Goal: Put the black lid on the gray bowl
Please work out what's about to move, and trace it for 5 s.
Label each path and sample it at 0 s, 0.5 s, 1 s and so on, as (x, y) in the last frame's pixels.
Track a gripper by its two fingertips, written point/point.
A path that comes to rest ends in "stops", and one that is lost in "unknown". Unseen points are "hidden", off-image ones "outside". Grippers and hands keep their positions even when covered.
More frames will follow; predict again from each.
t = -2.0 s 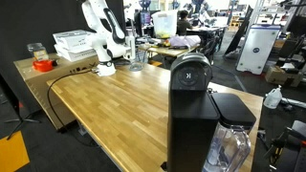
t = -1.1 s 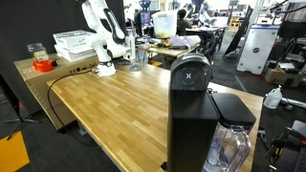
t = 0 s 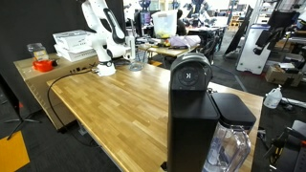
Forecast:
black robot gripper: (262, 49)/(274, 51) (249, 56)/(260, 55) (241, 57)/(252, 56) (233, 56)/(243, 56) (226, 56)/(236, 56) (224, 55)/(234, 55) (221, 55)/(231, 55) (214, 61)/(225, 61) (211, 64)/(222, 66) (211, 62)/(222, 64) (212, 60)/(222, 62)

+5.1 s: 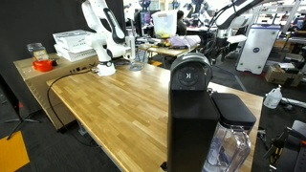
black robot gripper: (212, 60)/(222, 61) (209, 65)/(220, 66) (207, 70)/(218, 71) (203, 77)/(214, 79) (202, 78)/(212, 80) (201, 80)/(212, 82) (201, 83)/(211, 85) (201, 86)/(212, 88) (203, 88)/(213, 90) stops

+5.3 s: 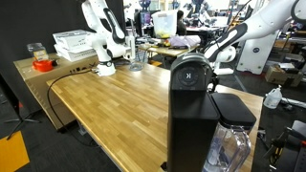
black lid: (209, 92) (209, 92) (208, 92) (208, 91) (207, 88) (206, 85) hidden hidden hidden hidden hidden
black robot gripper: (204, 89)/(214, 91) (206, 89)/(211, 90) (207, 89)/(210, 90) (207, 89)/(210, 90) (206, 85)/(209, 86) (204, 82)/(207, 83) (198, 82)/(202, 83) (193, 83)/(196, 84) (190, 82)/(194, 83) (189, 82)/(192, 83) (187, 82)/(191, 83)

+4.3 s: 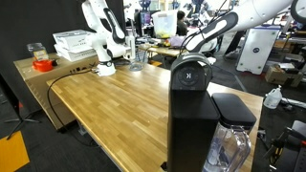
black robot gripper: (189, 82)/(193, 83) (188, 82)/(191, 83) (186, 82)/(189, 83) (184, 82)/(187, 83) (184, 82)/(188, 83) (185, 82)/(188, 83) (185, 82)/(188, 83) (185, 83)/(188, 84) (184, 83)/(189, 85) (181, 83)/(191, 85) (183, 79)/(193, 81)

